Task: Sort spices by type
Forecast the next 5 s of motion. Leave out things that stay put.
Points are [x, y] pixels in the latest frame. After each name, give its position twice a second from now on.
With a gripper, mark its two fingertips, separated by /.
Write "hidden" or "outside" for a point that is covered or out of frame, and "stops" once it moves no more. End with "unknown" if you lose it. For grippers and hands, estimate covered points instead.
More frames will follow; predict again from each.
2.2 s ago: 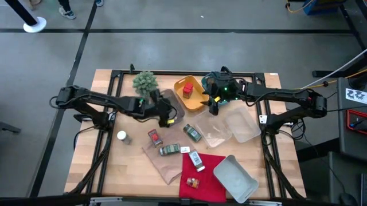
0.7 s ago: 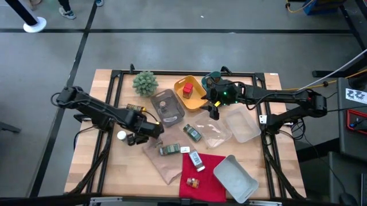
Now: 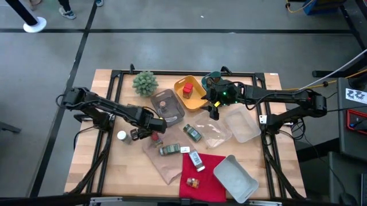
red-lidded spice jar with dark contents: [155, 138] [155, 138] [154, 140] [154, 140] [157, 136] [159, 132] [170, 119] [184, 104] [194, 92] stops
robot's left gripper: [149, 135]/[158, 132] [149, 135]/[157, 133] [149, 135]/[157, 134] [152, 135]/[159, 135] [154, 132]/[160, 133] [157, 128]/[162, 129] [173, 105]/[178, 108] [187, 90]/[191, 95] [192, 89]/[196, 94] [190, 87]/[194, 91] [189, 87]/[193, 92]
robot's right gripper: [201, 108]/[202, 99] [202, 108]/[203, 100] [202, 109]/[203, 100] [202, 109]/[203, 100] [202, 109]/[203, 100] [202, 109]/[203, 100] [202, 108]/[203, 99] [205, 94]/[209, 86] stops

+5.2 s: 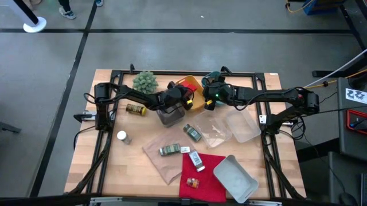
robot's left gripper: [188, 88]/[192, 93] [187, 89]/[192, 95] [187, 91]/[191, 96] [187, 91]/[191, 96] [187, 90]/[191, 96] [186, 89]/[192, 96] [188, 91]/[193, 99] [180, 88]/[186, 96] [160, 101]/[162, 111] [144, 104]/[144, 114] [144, 102]/[143, 112]
robot's right gripper: [204, 93]/[207, 84] [204, 93]/[207, 84] [204, 93]/[207, 84] [204, 93]/[207, 84] [204, 93]/[208, 84] [205, 93]/[208, 85] [205, 94]/[208, 85] [204, 97]/[206, 88] [205, 98]/[207, 90] [206, 99]/[208, 91] [207, 100]/[209, 91]

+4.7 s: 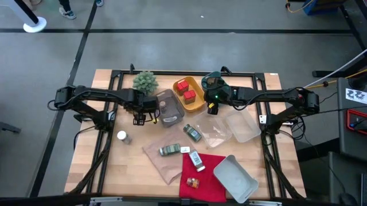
yellow-capped spice bottle: [136, 109] [136, 109] [136, 109] [136, 110] [135, 110] [132, 111] [136, 110] [146, 109] [174, 111] [201, 117] [202, 121]
robot's left gripper: [145, 104]/[144, 114] [144, 103]/[142, 112] [142, 105]/[140, 114] [142, 108]/[140, 116] [141, 109]/[139, 116] [137, 109]/[136, 116] [142, 108]/[141, 115] [152, 104]/[153, 112] [184, 104]/[185, 113] [207, 112]/[208, 121] [207, 117]/[209, 125]
robot's right gripper: [206, 99]/[208, 91] [208, 100]/[210, 92] [208, 100]/[210, 92] [208, 100]/[210, 92] [208, 100]/[210, 92] [208, 100]/[210, 92] [208, 100]/[210, 92] [210, 98]/[212, 89] [217, 92]/[221, 83] [221, 94]/[225, 85] [221, 94]/[225, 85]

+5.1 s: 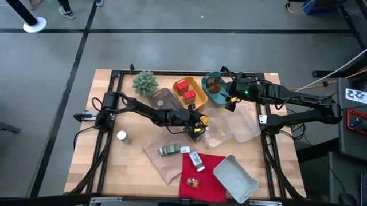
robot's left gripper: [207, 117]/[208, 126] [207, 117]/[208, 126] [207, 116]/[209, 126] [208, 112]/[210, 122] [193, 111]/[194, 121] [148, 119]/[154, 126] [124, 129]/[133, 133] [119, 135]/[129, 139] [118, 138]/[129, 139] [119, 139]/[130, 136] [118, 138]/[128, 135]

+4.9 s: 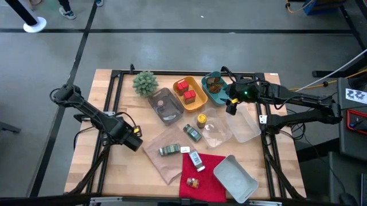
white-capped spice bottle: hidden hidden hidden hidden hidden [145, 133] [162, 128] [180, 122] [184, 125] stops
robot's left gripper: [118, 138]/[129, 136] [117, 137]/[128, 134] [120, 137]/[128, 136] [128, 136]/[136, 136] [135, 136]/[142, 137] [144, 137]/[150, 140] [159, 135]/[164, 138] [177, 121]/[180, 126] [181, 120]/[184, 126] [185, 124]/[188, 130] [185, 124]/[187, 130]
robot's right gripper: [221, 99]/[224, 90] [221, 99]/[224, 90] [221, 99]/[224, 90] [221, 99]/[224, 90] [221, 99]/[224, 90] [221, 99]/[224, 90] [219, 106]/[221, 97] [214, 113]/[213, 104] [198, 118]/[196, 110] [194, 130]/[191, 123] [191, 129]/[190, 120]

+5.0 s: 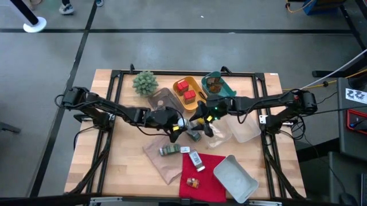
white-capped spice bottle: [187, 125] [187, 128] [187, 126] [187, 126] [194, 125] [210, 115] [229, 108] [235, 110] [237, 110] [237, 110] [239, 116]
robot's right gripper: [191, 129]/[190, 120] [192, 129]/[190, 121] [191, 132]/[189, 124] [189, 133]/[188, 126] [195, 132]/[193, 125] [212, 119]/[214, 112] [230, 113]/[235, 107] [233, 113]/[239, 109] [233, 114]/[238, 110] [233, 112]/[239, 109] [231, 116]/[239, 111]

